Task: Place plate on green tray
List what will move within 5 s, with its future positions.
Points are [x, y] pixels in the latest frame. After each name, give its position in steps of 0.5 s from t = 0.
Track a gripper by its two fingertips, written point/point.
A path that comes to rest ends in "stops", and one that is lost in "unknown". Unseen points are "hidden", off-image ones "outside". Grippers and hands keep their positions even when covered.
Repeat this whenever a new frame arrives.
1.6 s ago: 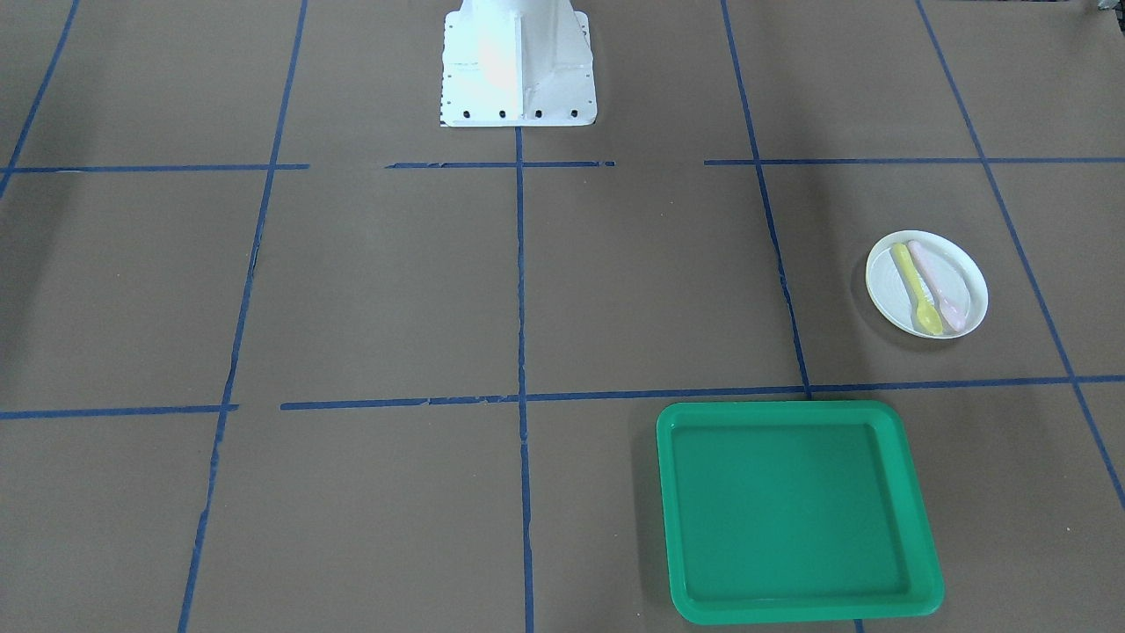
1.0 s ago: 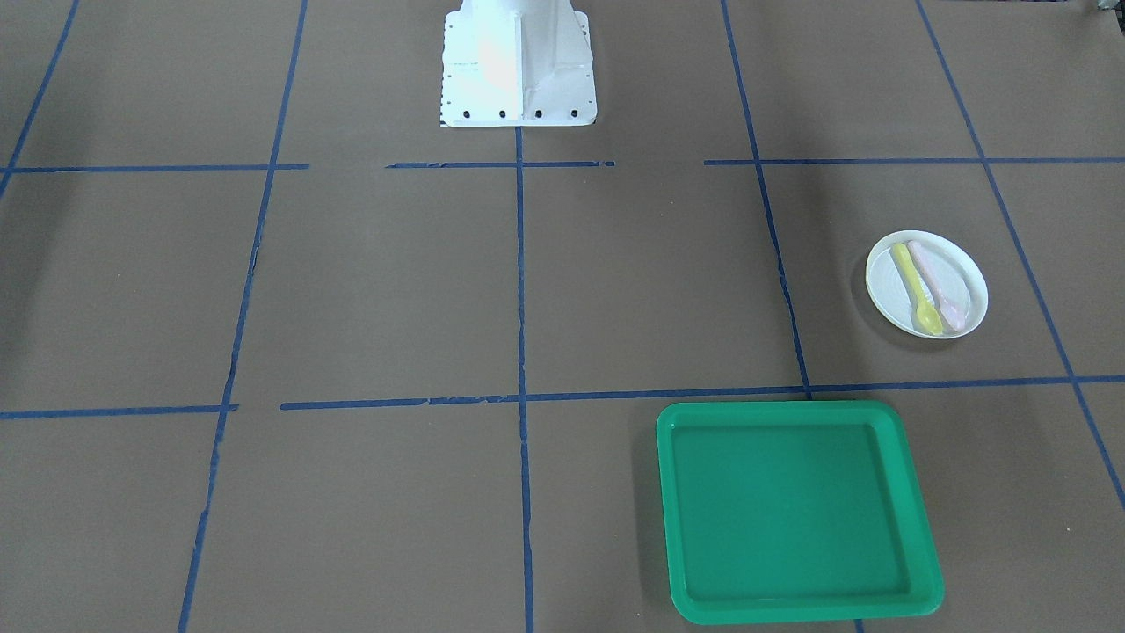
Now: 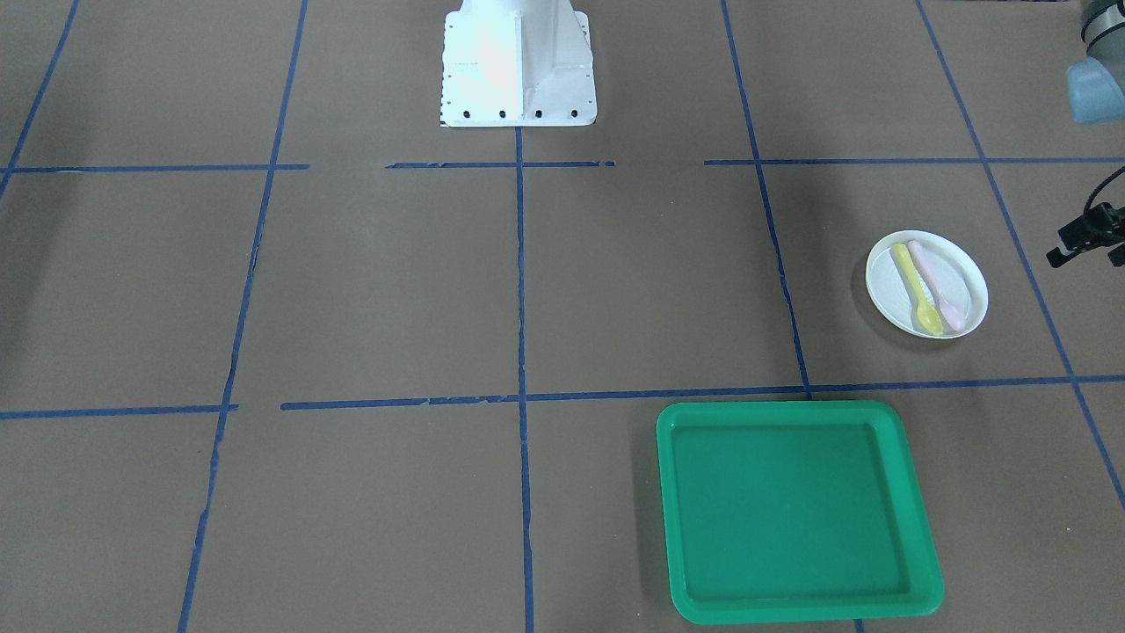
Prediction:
white plate: [926, 285] [926, 285] [926, 285] [926, 285] [926, 286] [926, 286] [922, 272] [915, 250] [915, 260] [900, 299] [862, 378]
yellow plastic spoon: [918, 292] [918, 292] [918, 292] [918, 292] [918, 293] [918, 293] [908, 280] [894, 261] [894, 271] [880, 313] [843, 394]
pink plastic spoon: [937, 288] [937, 288] [937, 288] [937, 289] [937, 289] [937, 290] [924, 276] [906, 255] [906, 265] [893, 305] [858, 386]
robot's left gripper: [1109, 263]/[1052, 262] [1052, 281]/[1000, 282] [1015, 286]/[965, 286] [1001, 285]/[951, 286] [1001, 285]/[952, 286] [977, 288]/[958, 288] [960, 277]/[956, 277] [962, 248]/[960, 247] [970, 238]/[969, 238] [954, 295]/[954, 295] [930, 367]/[929, 367]

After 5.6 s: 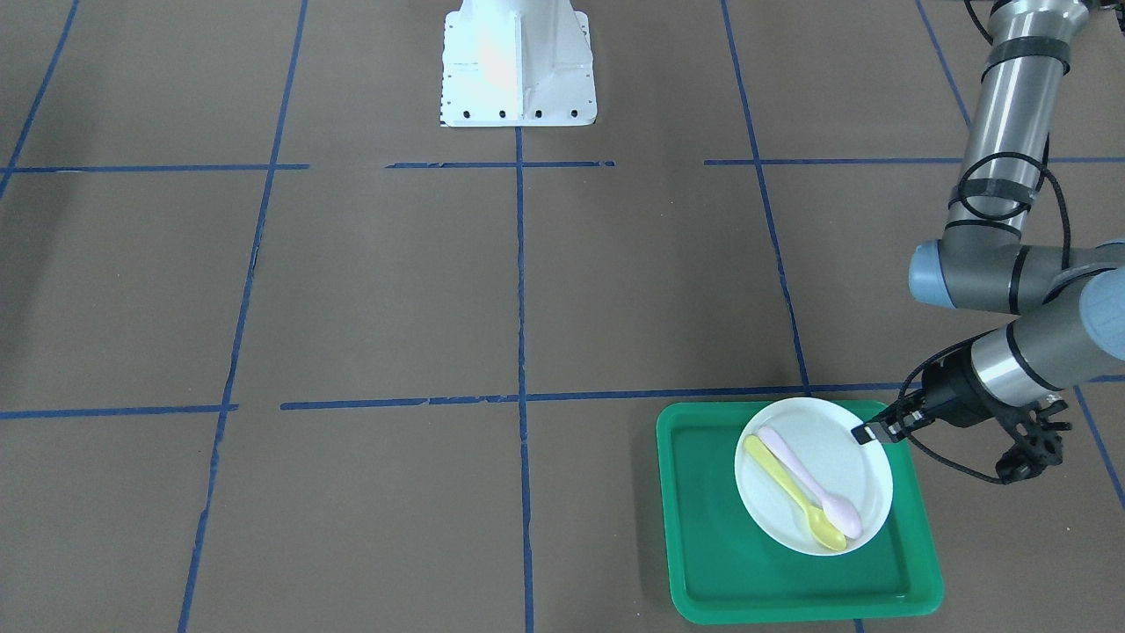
white plate: [814, 477] [791, 496] stops
yellow plastic spoon: [796, 496] [777, 519] stops
pink plastic spoon: [814, 487] [791, 505] stops
robot's left gripper: [860, 434]/[859, 435] [826, 452]/[825, 453] [837, 446]/[823, 459] [877, 427]/[846, 455] [937, 382]/[901, 396] [1064, 350]/[1014, 345] outside outside outside outside outside

